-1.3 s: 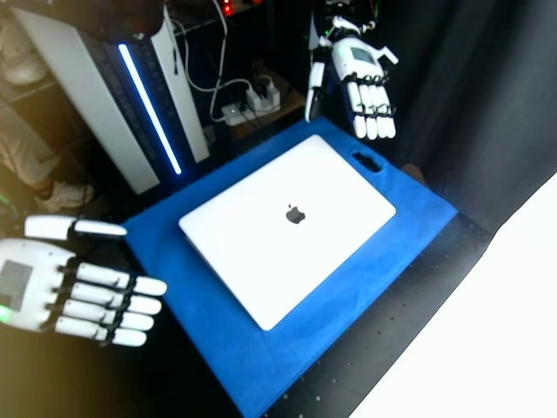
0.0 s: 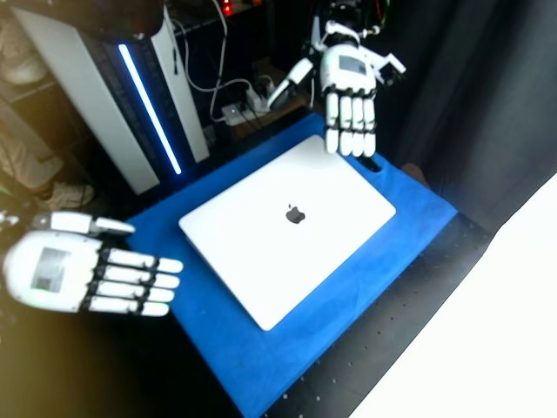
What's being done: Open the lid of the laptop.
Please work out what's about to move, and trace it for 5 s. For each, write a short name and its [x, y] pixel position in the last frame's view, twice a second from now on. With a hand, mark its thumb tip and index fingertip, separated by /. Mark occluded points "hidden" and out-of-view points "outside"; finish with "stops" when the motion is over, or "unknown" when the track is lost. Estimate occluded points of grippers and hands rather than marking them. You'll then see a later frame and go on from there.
silver laptop: [286, 228] [286, 228] [287, 228] [288, 227] [288, 227] [289, 228] [293, 230] [301, 235] [307, 237] [312, 240] [316, 245]
left robot hand: [134, 229]/[182, 266] [142, 219]/[188, 248] [149, 212]/[194, 232] [154, 212]/[200, 231] [154, 212]/[200, 231] [155, 212]/[201, 231] [158, 211]/[205, 230] [163, 211]/[211, 230] [164, 210]/[214, 229] stops
right robot hand: [268, 106]/[332, 152] [270, 120]/[325, 164] [270, 132]/[319, 175] [267, 140]/[310, 183] [258, 160]/[283, 201] [256, 168]/[275, 214] [258, 173]/[281, 222] [269, 177]/[306, 224] [286, 178]/[346, 221] [303, 179]/[385, 219] [327, 202]/[442, 287]

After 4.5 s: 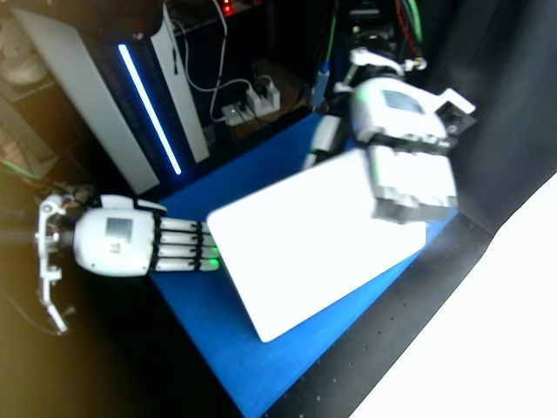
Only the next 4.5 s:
silver laptop: [312, 240] [316, 245] [320, 246] [323, 254] [323, 251] [323, 245] stops
left robot hand: [166, 210]/[217, 228] [166, 210]/[218, 228] [167, 211]/[219, 229] [166, 213]/[219, 229] [167, 212]/[220, 229] [167, 211]/[220, 228] [168, 210]/[222, 227] [166, 201]/[219, 227] [152, 195]/[198, 235] [104, 199]/[122, 265]
right robot hand: [303, 179]/[385, 219] [327, 202]/[442, 287] [341, 242]/[497, 347] [359, 276]/[530, 389] [355, 266]/[528, 374] [348, 245]/[513, 338] [350, 216]/[477, 263] [330, 160]/[425, 176] [312, 113]/[383, 105] [307, 101]/[379, 98]

